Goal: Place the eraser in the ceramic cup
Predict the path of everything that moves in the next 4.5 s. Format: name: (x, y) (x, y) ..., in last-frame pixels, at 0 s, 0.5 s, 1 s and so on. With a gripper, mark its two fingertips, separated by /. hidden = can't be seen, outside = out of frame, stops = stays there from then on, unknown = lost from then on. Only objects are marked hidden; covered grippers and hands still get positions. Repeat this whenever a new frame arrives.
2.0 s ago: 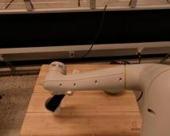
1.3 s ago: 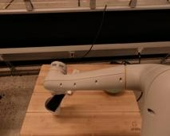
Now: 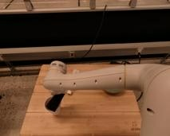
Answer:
robot's right gripper: (60, 96)/(57, 97) (60, 96)/(56, 97) (59, 97)/(57, 97) (59, 96)/(57, 97) (60, 96)/(56, 97) (59, 96)/(55, 97) (60, 95)/(54, 97) (62, 95)/(52, 98) (62, 95)/(52, 98) (64, 94)/(49, 99)

